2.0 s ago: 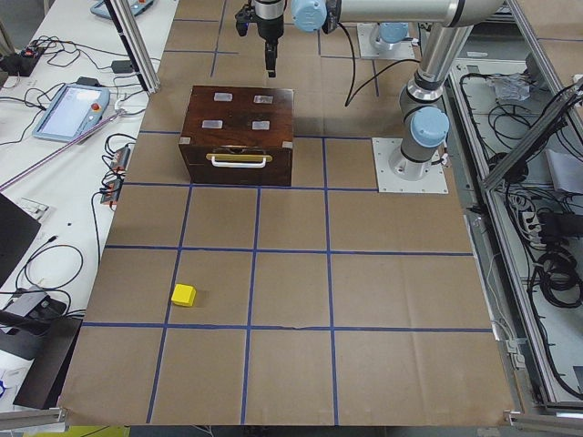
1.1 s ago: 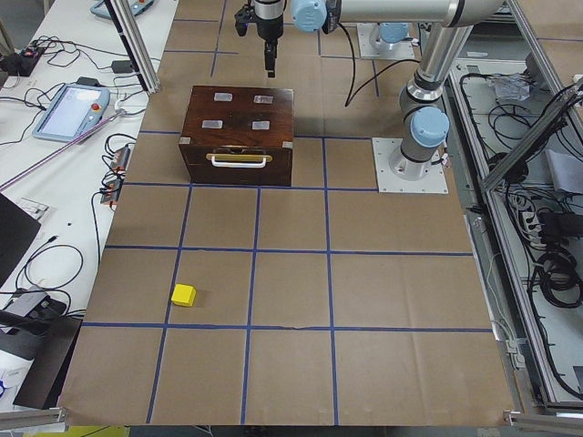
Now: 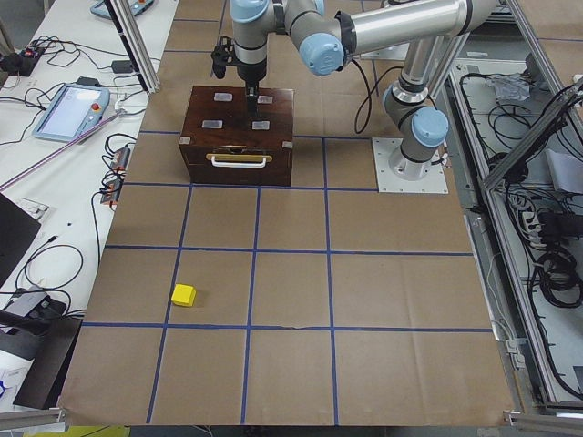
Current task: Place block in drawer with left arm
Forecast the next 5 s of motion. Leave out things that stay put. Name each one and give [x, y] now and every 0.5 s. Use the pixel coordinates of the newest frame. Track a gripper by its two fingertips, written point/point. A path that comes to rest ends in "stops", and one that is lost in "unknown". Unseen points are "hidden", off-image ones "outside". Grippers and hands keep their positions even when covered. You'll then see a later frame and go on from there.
robot's left gripper: [253, 115]/[254, 91] [250, 150]/[252, 123] [247, 165]/[249, 137] [243, 173]/[245, 145] [238, 179]/[240, 152] [235, 185]/[237, 158] [234, 189]/[236, 162] [233, 192]/[235, 165] [233, 195]/[235, 168] [230, 199]/[232, 172] [228, 203]/[230, 176]

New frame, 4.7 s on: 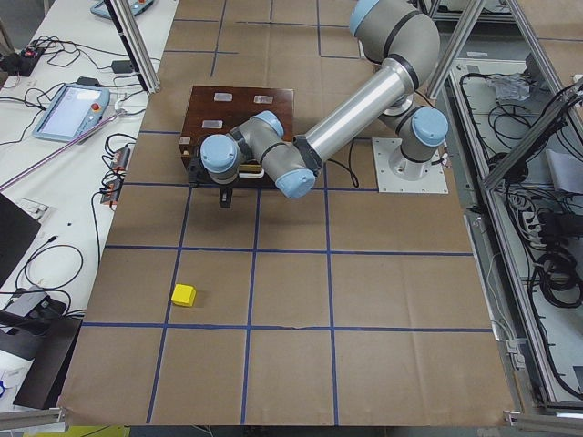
wooden drawer with white handle: [237, 153] [236, 157] [236, 161] [236, 164] [236, 168] [236, 172] [235, 177] stops
robot's left gripper: [228, 200]/[231, 174] [229, 206]/[231, 179] [230, 212]/[232, 186] [228, 215]/[231, 188] [229, 219]/[232, 192] [230, 225]/[232, 198] [230, 231]/[233, 204] [228, 236]/[231, 209] [216, 238]/[220, 210] [194, 256]/[200, 227] [181, 287]/[190, 256]

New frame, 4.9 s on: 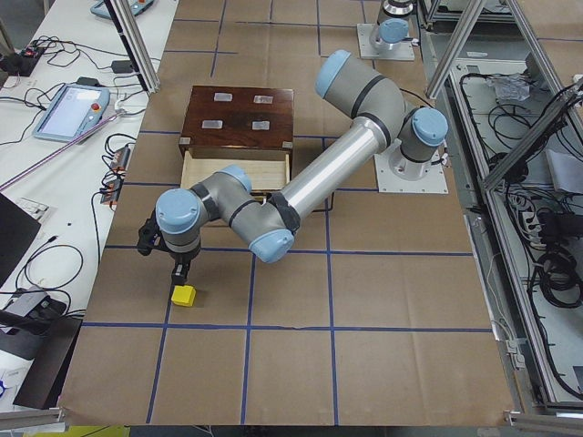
yellow block: [184, 295] [184, 295] [184, 295] [184, 295] [183, 294] [186, 284] [196, 261] [207, 237] [225, 209] [243, 181] [241, 161]
robot's left gripper: [183, 279]/[192, 248] [177, 302]/[187, 272] [179, 307]/[188, 277] [184, 309]/[192, 280] [187, 306]/[193, 285] [185, 300]/[190, 283] [192, 280]/[197, 262] [214, 247]/[218, 229] [239, 220]/[242, 203] [249, 190]/[251, 174] [246, 168]/[247, 153]

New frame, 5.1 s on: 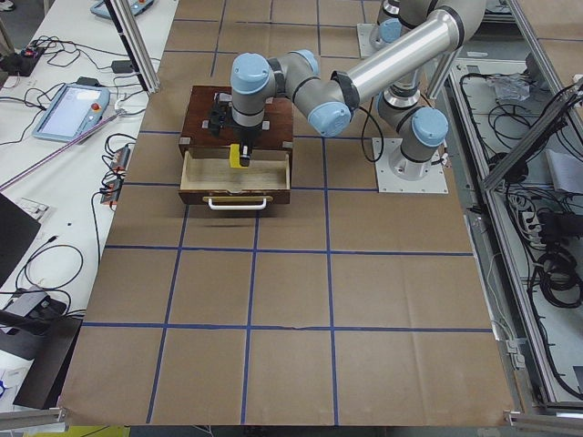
yellow block: [240, 156] [239, 159] [241, 163] [250, 168] [259, 173] stops
robot's left gripper: [245, 165]/[246, 151] [245, 169]/[246, 155] [243, 172]/[245, 157] [239, 171]/[241, 146] [245, 154]/[247, 129] [251, 125]/[250, 101] [260, 95]/[257, 74] [270, 81]/[268, 61] [275, 80]/[274, 62] [278, 80]/[279, 63] [277, 80]/[281, 63]

